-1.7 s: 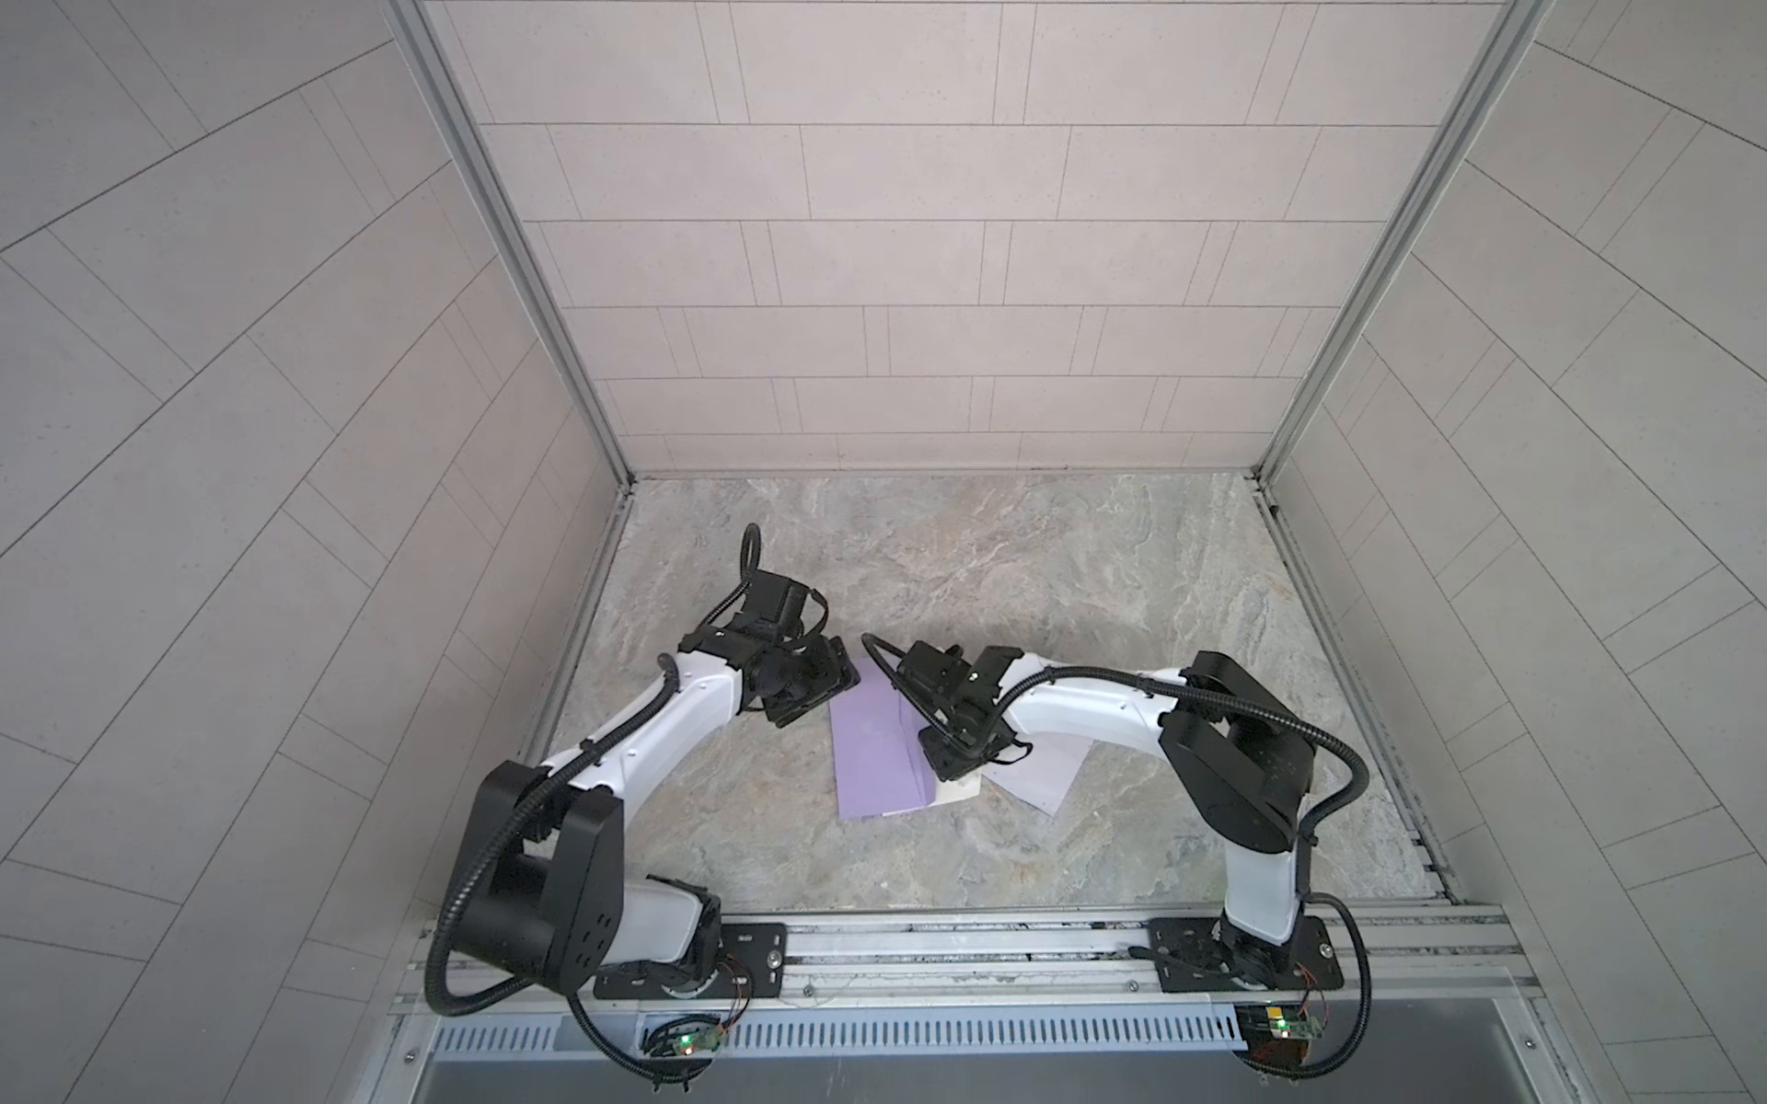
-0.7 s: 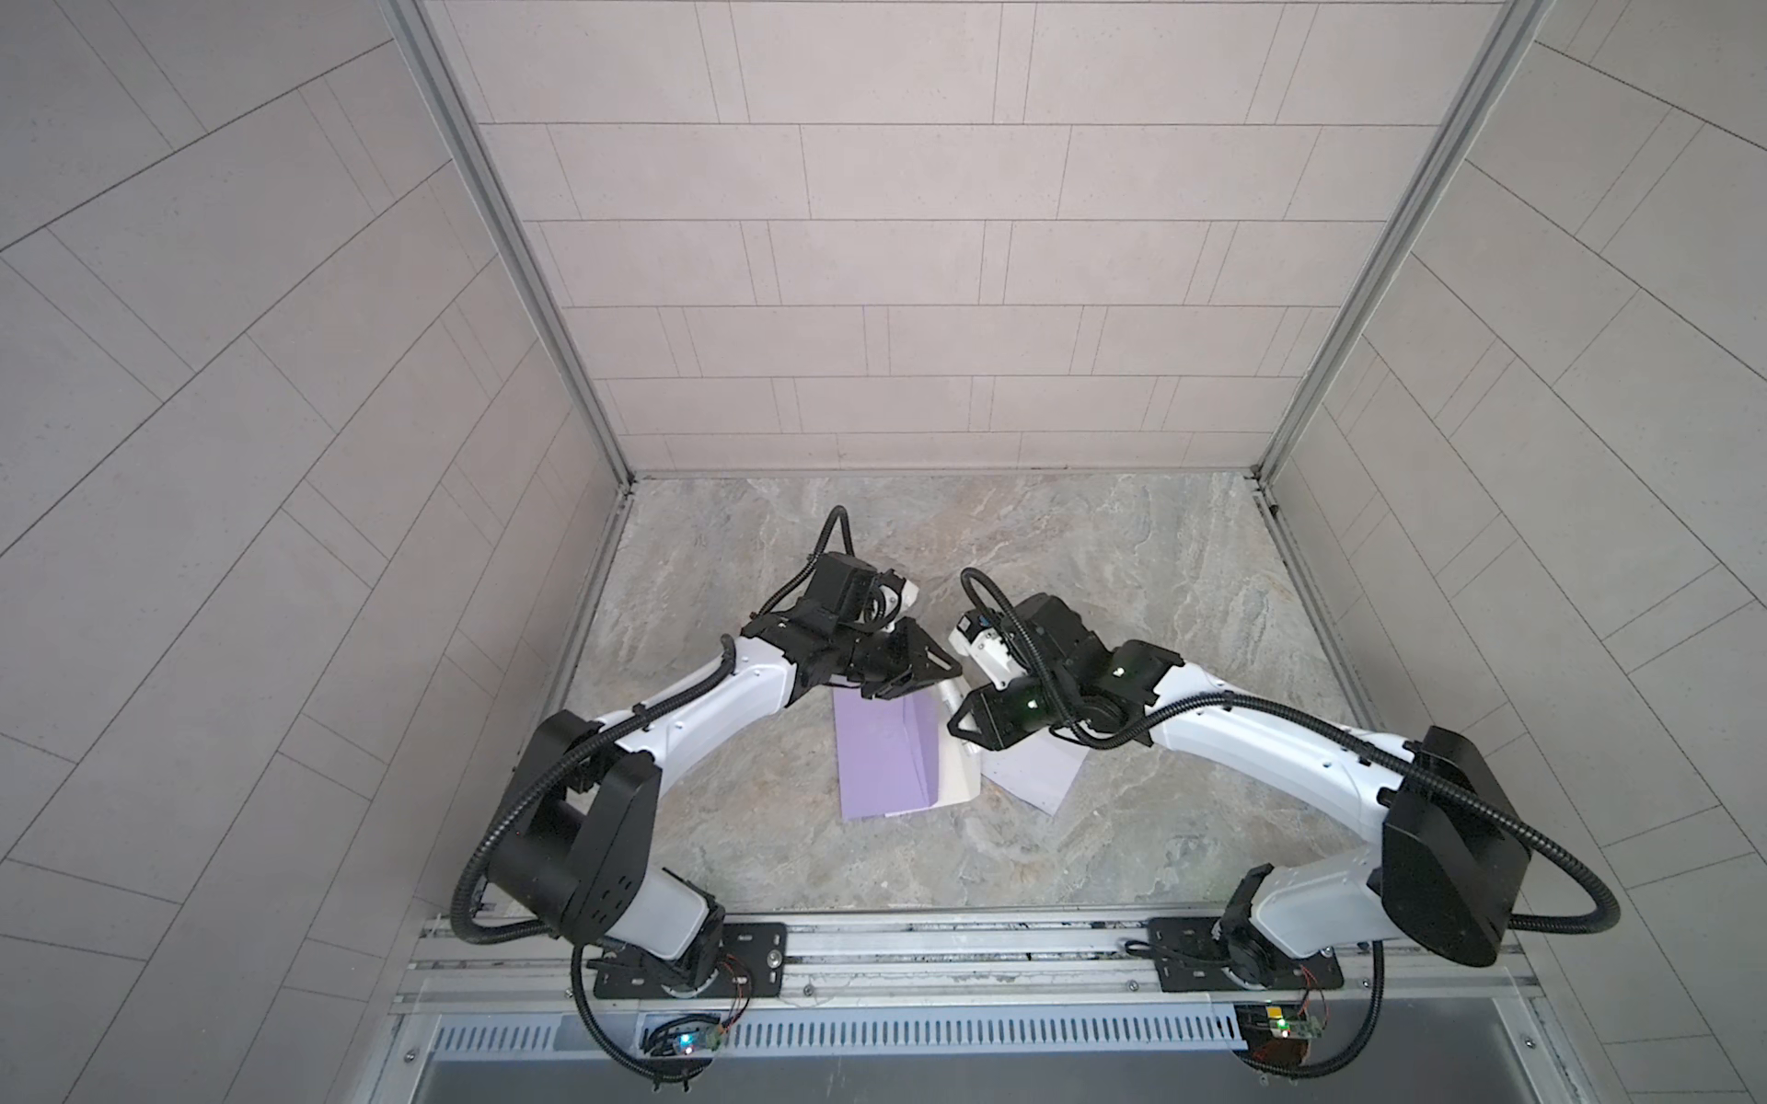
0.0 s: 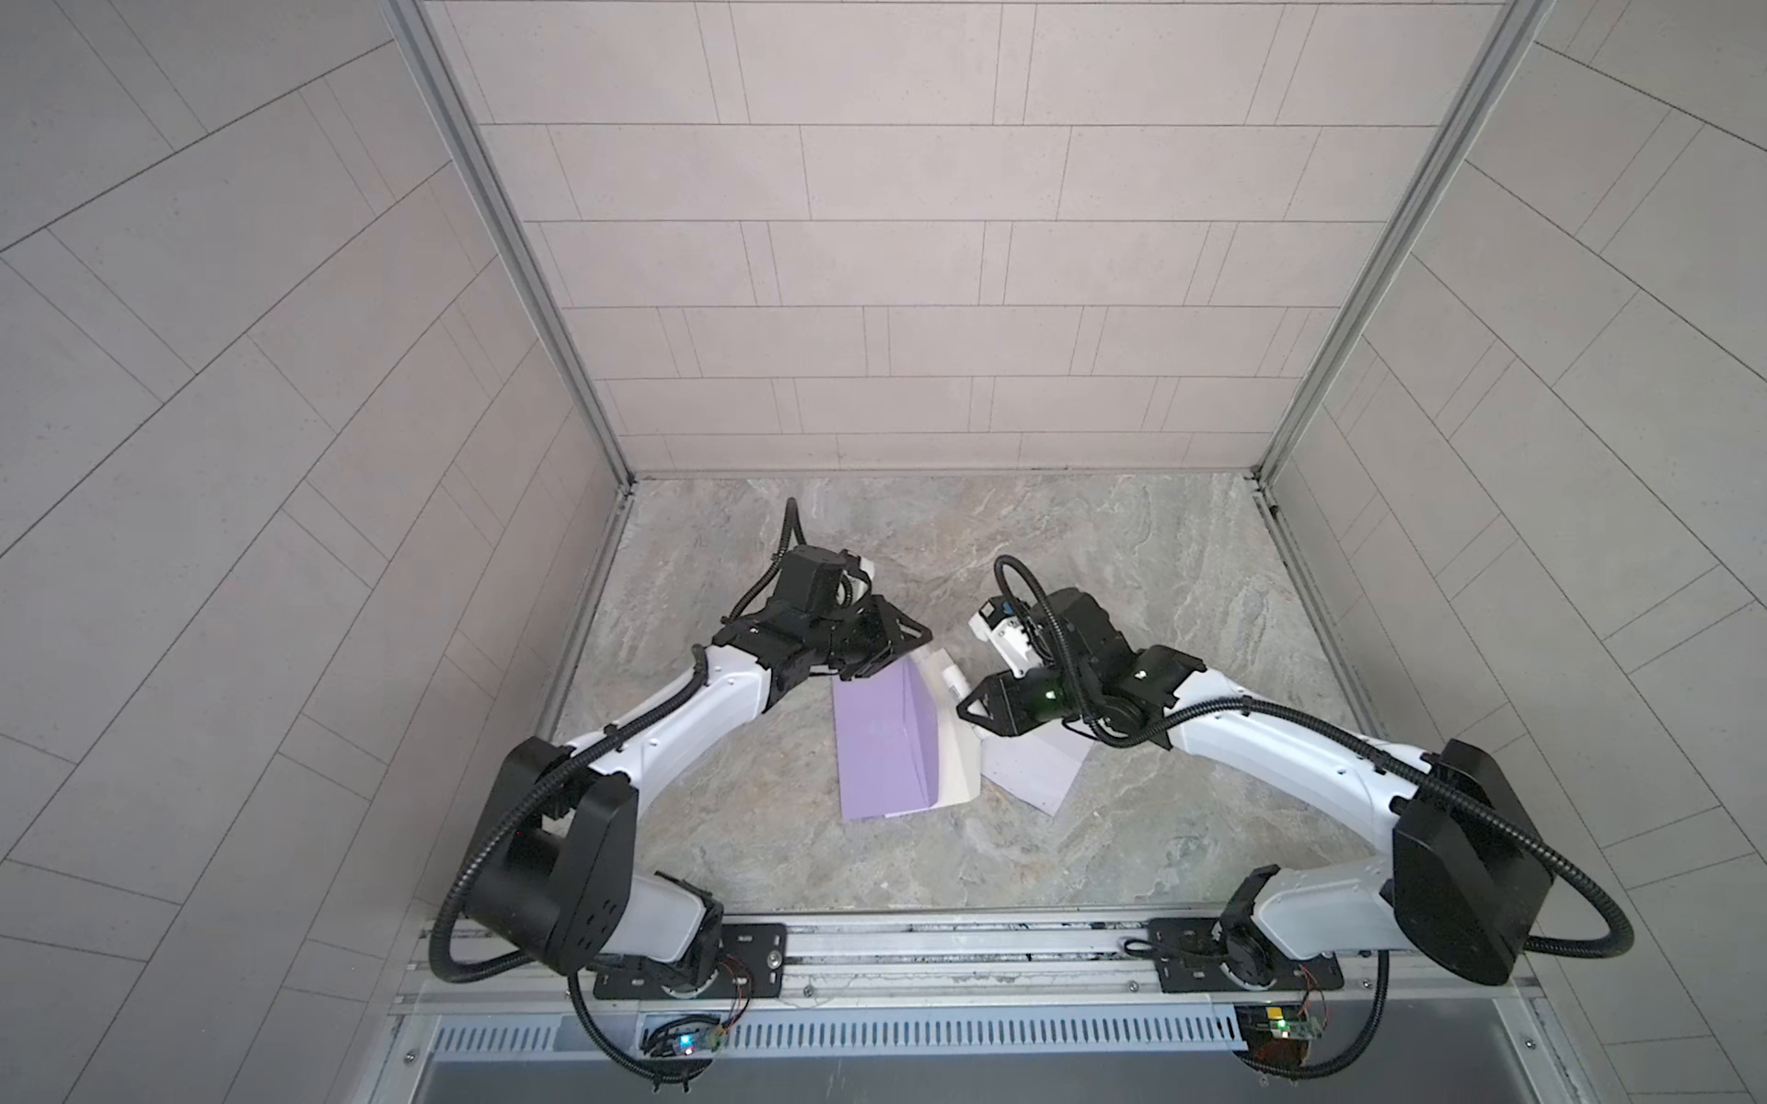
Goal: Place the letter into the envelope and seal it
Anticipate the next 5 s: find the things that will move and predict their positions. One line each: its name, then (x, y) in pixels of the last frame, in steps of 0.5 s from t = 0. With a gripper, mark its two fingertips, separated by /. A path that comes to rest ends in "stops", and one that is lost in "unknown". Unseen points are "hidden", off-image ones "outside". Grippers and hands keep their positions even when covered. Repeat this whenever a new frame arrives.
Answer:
white glue stick: (961, 690) (977, 705) (983, 709) (983, 709) (983, 709) (954, 685) (933, 668) stops
left gripper: (931, 640)/(919, 627) (827, 682)/(818, 668) (790, 712)/(781, 698) (792, 726)/(784, 712) (853, 658)/(845, 644) (904, 658)/(909, 641) (931, 664)/(946, 645) (920, 658)/(935, 642) (918, 658)/(933, 644) (919, 660)/(936, 646) (923, 646)/(941, 630)
right gripper: (958, 712)/(975, 698) (977, 727)/(991, 713) (983, 731)/(997, 718) (983, 731)/(997, 718) (980, 731)/(994, 718) (951, 705)/(966, 690) (931, 686)/(947, 670) (950, 686)/(953, 666) (944, 689)/(953, 671) stops

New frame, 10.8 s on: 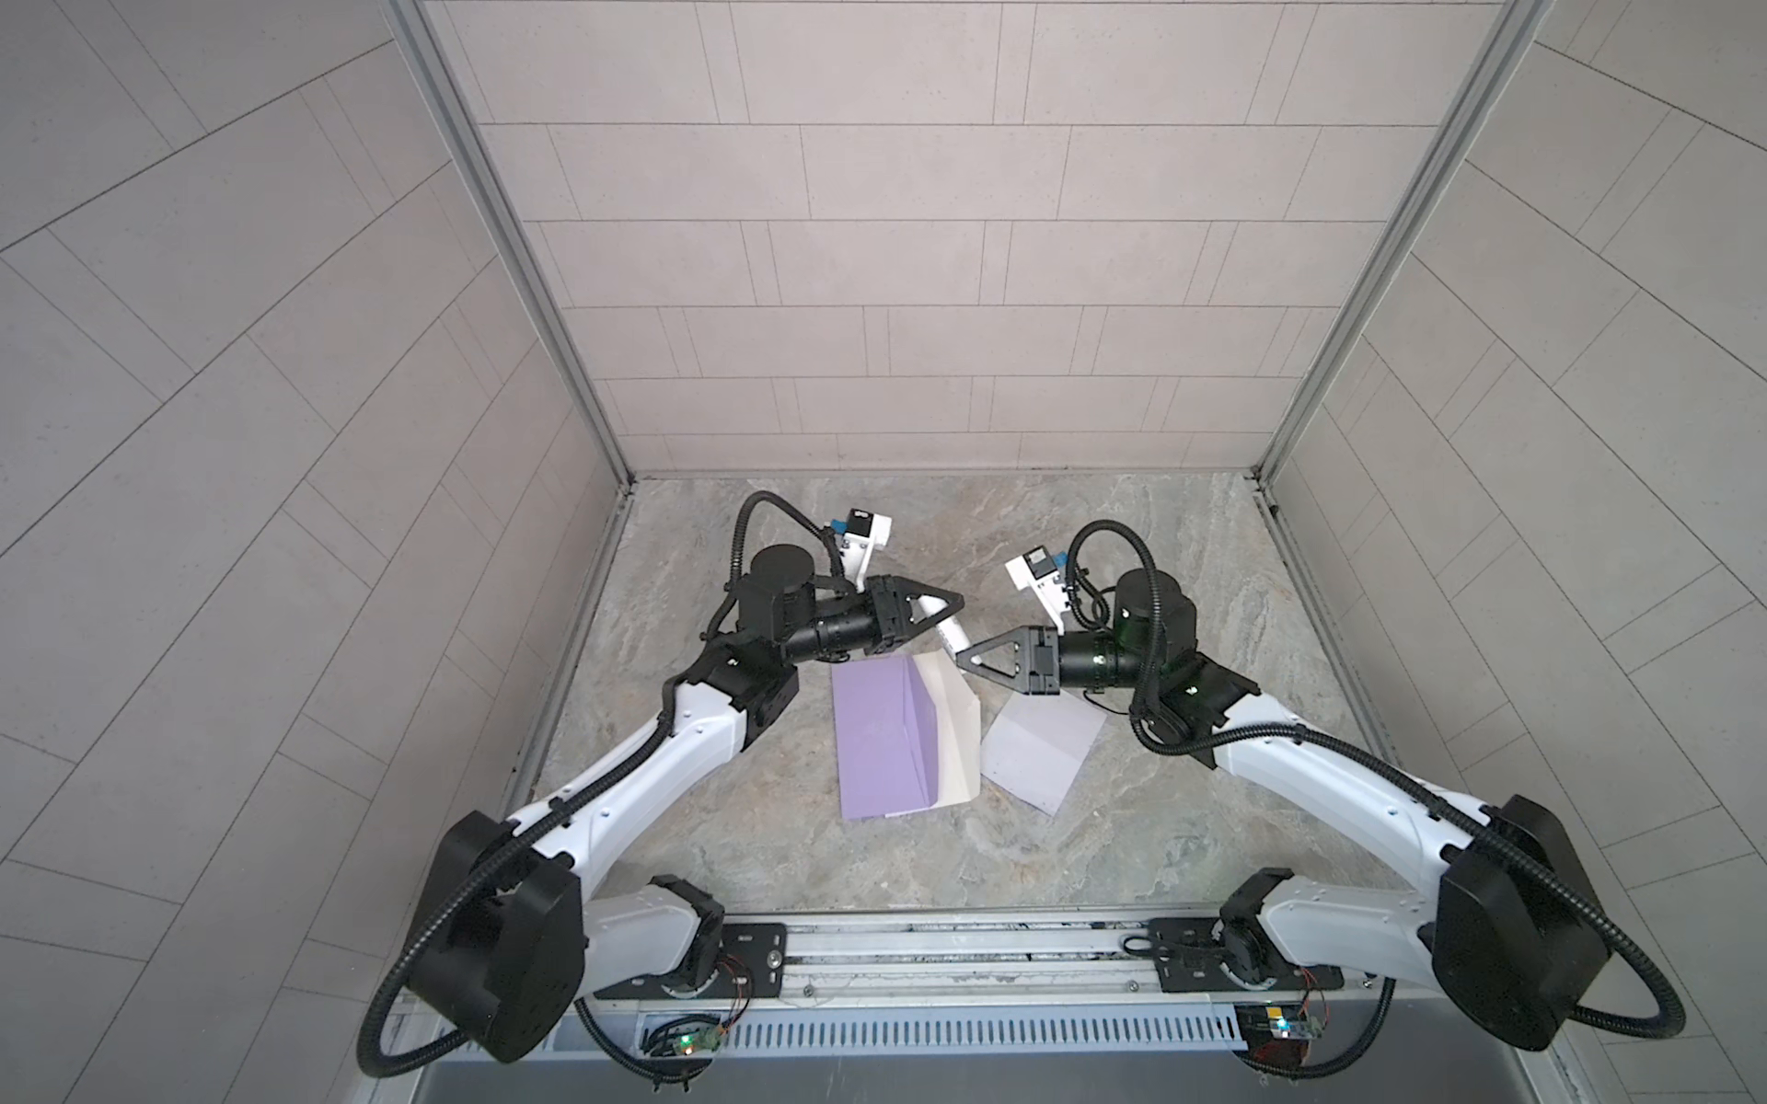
white glue stick: (947, 627) (949, 608) (963, 587) (969, 582) (975, 585) (977, 588) hidden hidden hidden hidden hidden
left gripper: (939, 615)/(961, 599) (934, 597)/(956, 578) (944, 580)/(966, 559) (950, 577)/(972, 555) (953, 580)/(975, 558) (944, 596)/(961, 558) (883, 651)/(888, 625) (823, 707)/(814, 693) (832, 718)/(826, 704) (840, 731)/(836, 718) (849, 740)/(846, 726)
right gripper: (955, 660)/(969, 649) (992, 627)/(1001, 619) (991, 612)/(1001, 602) (980, 596)/(994, 585) (969, 591)/(986, 580) (966, 588)/(983, 577) (928, 664)/(929, 650) (889, 740)/(875, 723) stops

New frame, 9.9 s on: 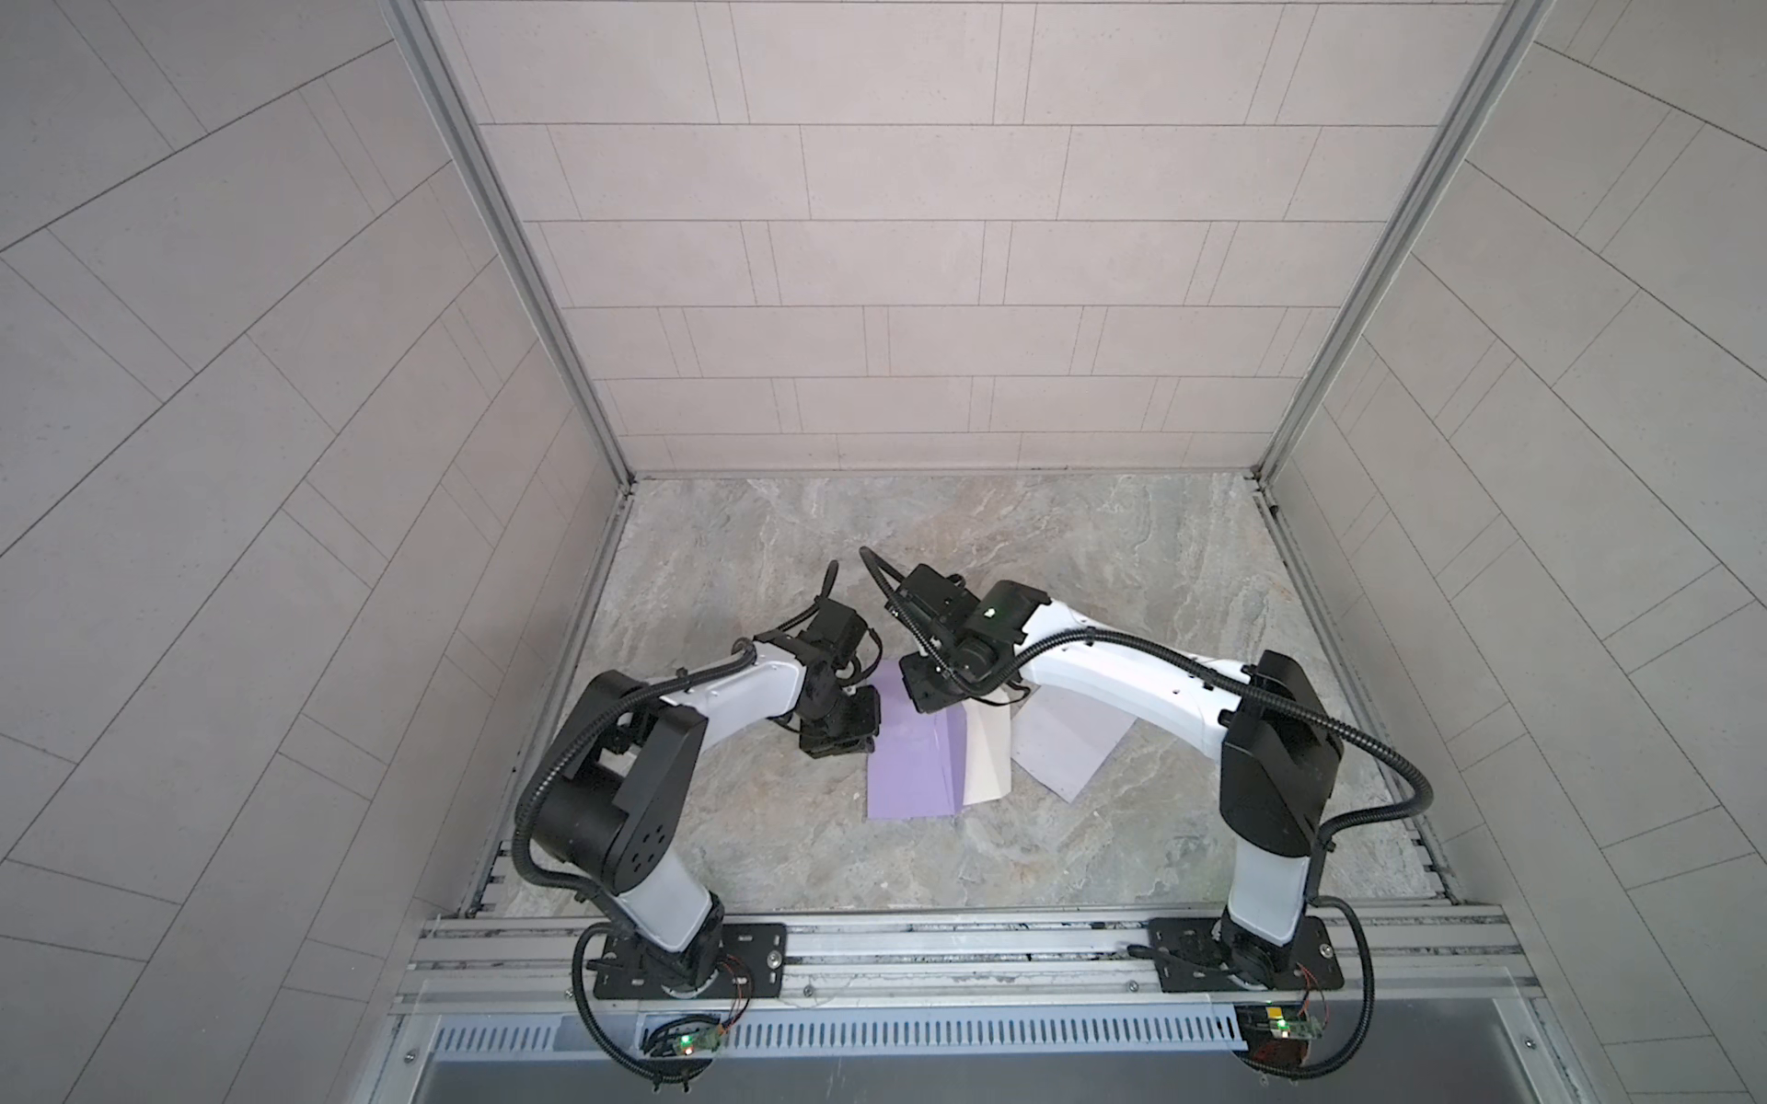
purple envelope: (939, 737) (946, 726) (953, 715) (961, 704) stops
left gripper: (875, 748)/(875, 734) (876, 746)/(876, 732) (877, 744)/(877, 730) (878, 742)/(878, 729) (900, 736)/(895, 722) stops
right gripper: (919, 709)/(906, 693) (918, 713)/(905, 696) (918, 717)/(904, 700) (917, 720)/(903, 704) (921, 721)/(907, 704) (928, 723)/(914, 706) (932, 718)/(918, 702) (955, 705)/(942, 689) (1052, 683)/(1043, 669) (1072, 721)/(1067, 703) (1043, 715)/(1040, 693)

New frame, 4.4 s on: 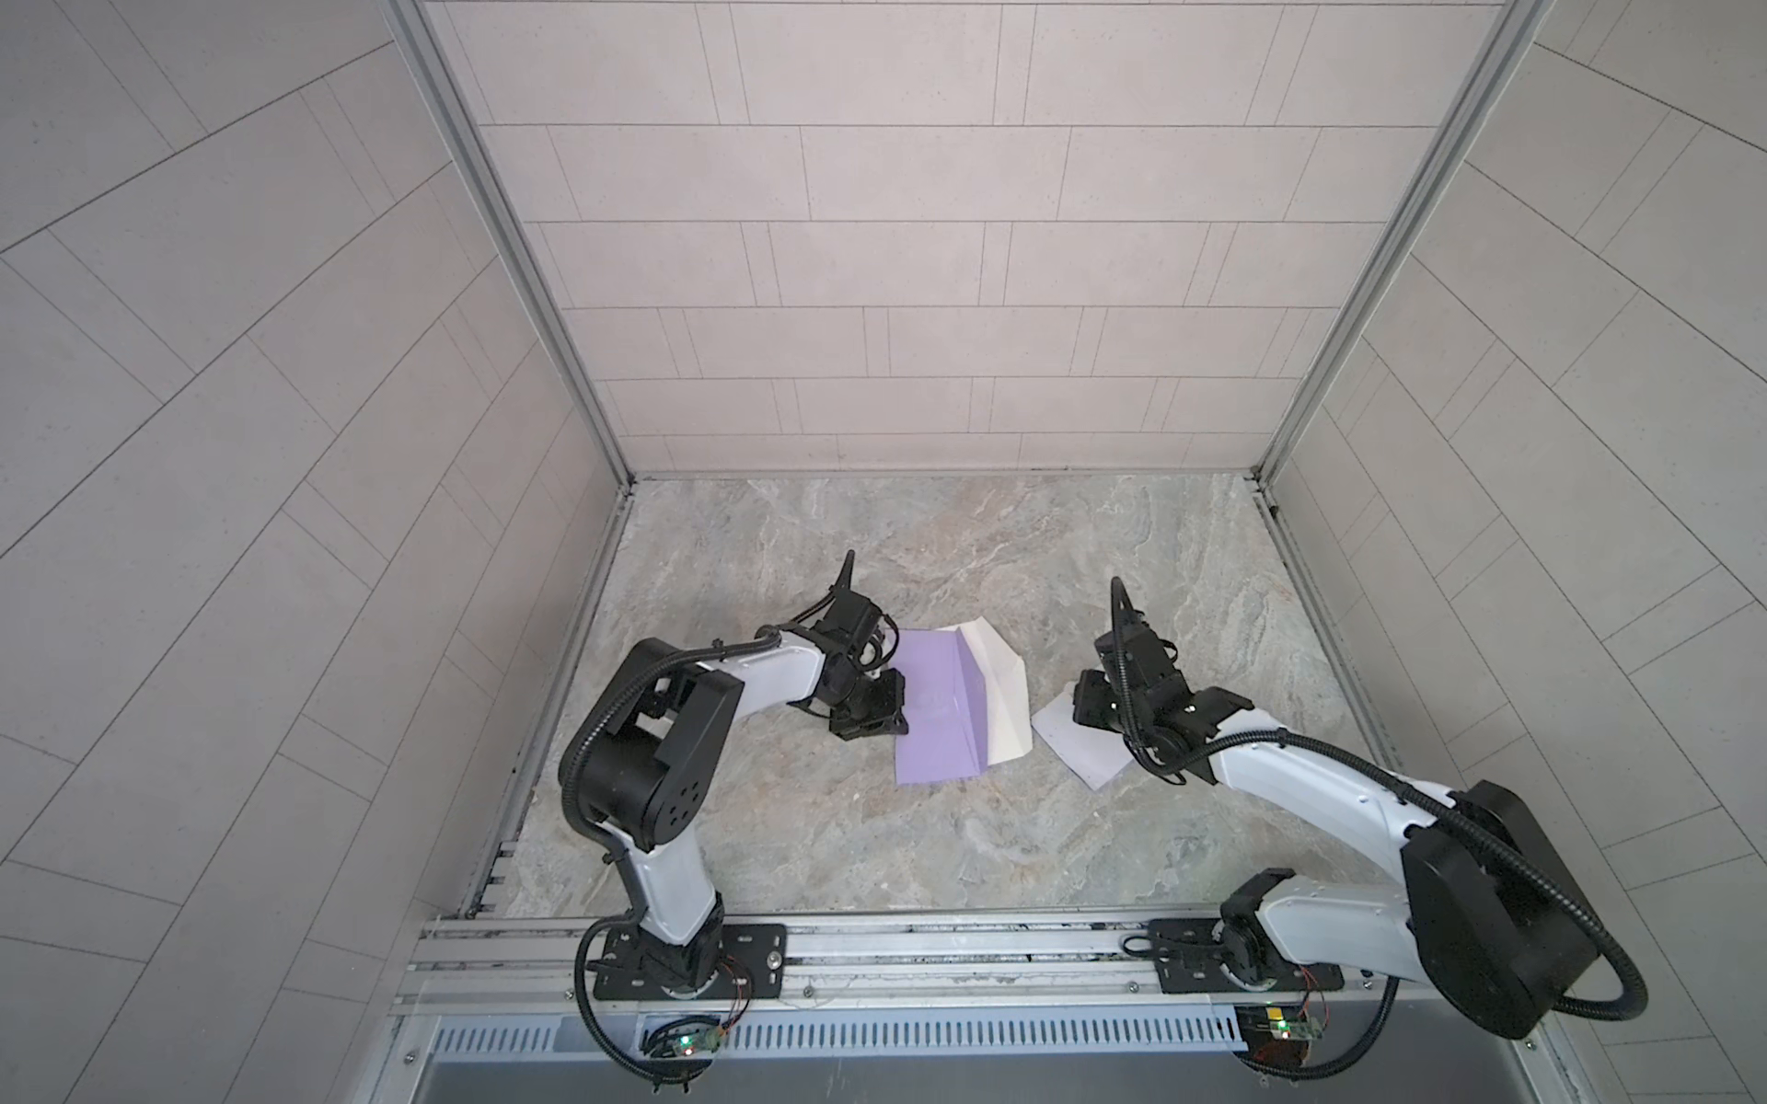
right gripper: (1079, 723)/(1074, 707) (1044, 712)/(1041, 690) (1042, 726)/(1037, 706) (1025, 724)/(1021, 706) (999, 712)/(996, 695) (944, 718)/(941, 701) (933, 712)/(931, 696) (928, 707)/(925, 693) (943, 718)/(939, 703) (940, 715)/(936, 700) (932, 708)/(929, 694)

